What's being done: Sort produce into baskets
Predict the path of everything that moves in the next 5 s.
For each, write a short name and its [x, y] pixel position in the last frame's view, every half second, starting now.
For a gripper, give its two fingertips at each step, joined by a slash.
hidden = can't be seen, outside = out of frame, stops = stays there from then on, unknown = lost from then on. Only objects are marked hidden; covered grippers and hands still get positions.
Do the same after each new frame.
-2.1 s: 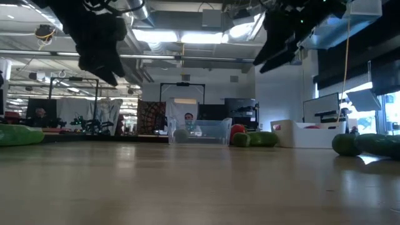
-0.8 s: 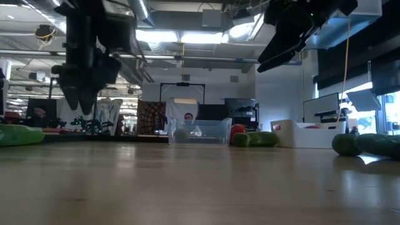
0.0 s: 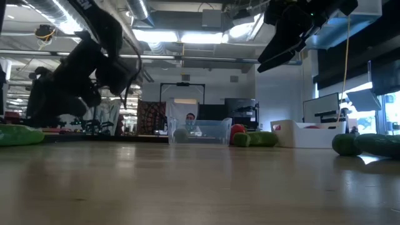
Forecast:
light green cucumber: [11, 135] [11, 135] [11, 135] [20, 133] [29, 131] [48, 123] [97, 103] [153, 74] [185, 50] [201, 39] [206, 37]
robot's left gripper: [29, 112]/[35, 125] [26, 120]/[34, 133] [20, 133]/[27, 145] [23, 138]/[27, 145] [35, 137]/[37, 142] [64, 121]/[68, 123] [111, 102]/[114, 99] [162, 70]/[165, 63] [188, 43]/[190, 35] [210, 29]/[212, 21] [212, 25]/[215, 16]
robot's right gripper: [259, 61]/[258, 71] [259, 61]/[258, 71] [261, 71]/[260, 80] [260, 70]/[259, 79] [261, 71]/[259, 80] [261, 71]/[260, 80] [261, 71]/[259, 80] [260, 71]/[259, 80] [247, 56]/[246, 69] [218, 36]/[216, 57] [208, 38]/[207, 49]

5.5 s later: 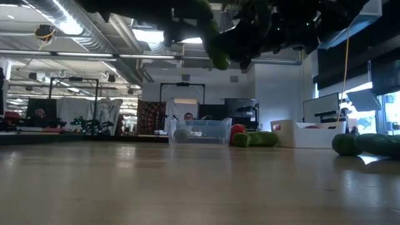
light green cucumber: [211, 35] [216, 46] [220, 56] [225, 67] [255, 73] [286, 79] [292, 82] [261, 63] [235, 31] [217, 19] [204, 20]
robot's left gripper: [207, 32]/[211, 17] [175, 53]/[177, 40] [166, 50]/[165, 37] [151, 46]/[147, 32] [150, 47]/[148, 34] [150, 46]/[148, 33] [150, 46]/[148, 33] [152, 41]/[151, 26] [168, 28]/[168, 10] [177, 24]/[178, 6] [178, 19]/outside
robot's right gripper: [208, 46]/[208, 51] [213, 67]/[214, 70] [219, 74]/[221, 75] [227, 75]/[229, 76] [269, 77]/[270, 77] [291, 84]/[293, 84] [296, 86]/[299, 86] [266, 69]/[267, 71] [238, 33]/[237, 37] [214, 31]/[212, 35] [202, 28]/[202, 32]

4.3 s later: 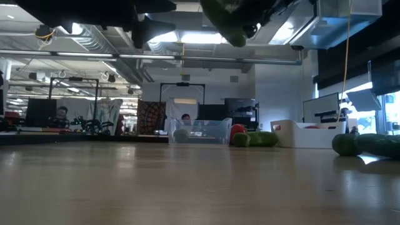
light green cucumber: [223, 19] [209, 20] [195, 20] [193, 21] [197, 24] [201, 26] [201, 24] [240, 13] [336, 7] hidden hidden
robot's left gripper: [175, 26]/[176, 8] [178, 21]/[178, 2] [184, 21]/[184, 3] [186, 17]/[186, 7] [186, 23]/[186, 14] [199, 22]/[200, 15] [198, 21]/[200, 10] [184, 27]/[183, 13] [179, 34]/[177, 18] stops
robot's right gripper: [223, 27]/[222, 32] [208, 32]/[207, 37] [188, 28]/[188, 33] [183, 22]/[183, 28] [211, 1]/[209, 17] outside/[187, 17] outside outside outside outside outside

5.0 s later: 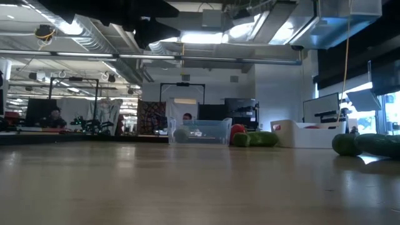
dark green cucumber: [386, 146] [386, 146] [386, 146] [386, 146] [386, 146] [386, 146] [386, 146] [384, 146] [382, 146] [374, 137] [363, 120]
robot's right gripper: outside outside outside outside outside outside/[380, 101] outside/[376, 124] outside/[375, 131] outside/[379, 141] [391, 150]/[379, 144] [366, 133]/[356, 129]

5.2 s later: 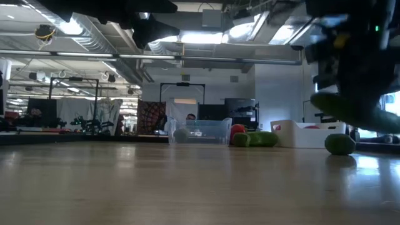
dark green cucumber: [359, 114] [373, 62] hidden hidden hidden hidden hidden hidden hidden hidden hidden
robot's left gripper: [179, 31]/[177, 11] [179, 31]/[177, 11] [179, 31]/[176, 12] [179, 31]/[176, 12] [179, 32]/[177, 13] [179, 32]/[177, 12] [176, 37]/[174, 17] [142, 51]/[129, 22] [115, 22]/outside [135, 3]/outside outside
robot's right gripper: [356, 116]/[347, 114] [368, 63]/[357, 67] outside outside outside outside outside [343, 66]/[333, 65] [329, 68]/[322, 65] stops

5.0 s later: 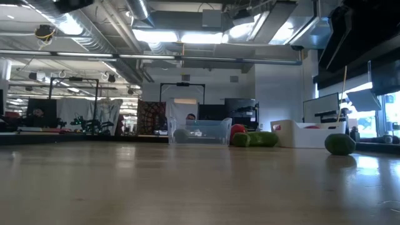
red bell pepper: hidden hidden hidden hidden hidden hidden hidden hidden [80, 24] [145, 26] [174, 18]
robot's left gripper: outside [40, 24]/outside outside outside outside outside outside outside [87, 43]/[75, 17] [152, 40]/[146, 16] [180, 38]/[182, 16]
robot's right gripper: [330, 68]/[322, 65] [330, 68]/[322, 65] [331, 68]/[322, 65] [331, 68]/[322, 65] [331, 69]/[321, 65] [329, 67]/[320, 64] [332, 68]/[322, 66] [320, 63]/[312, 62] [277, 54]/[273, 51] [234, 49]/[232, 44] [194, 28]/[192, 23]

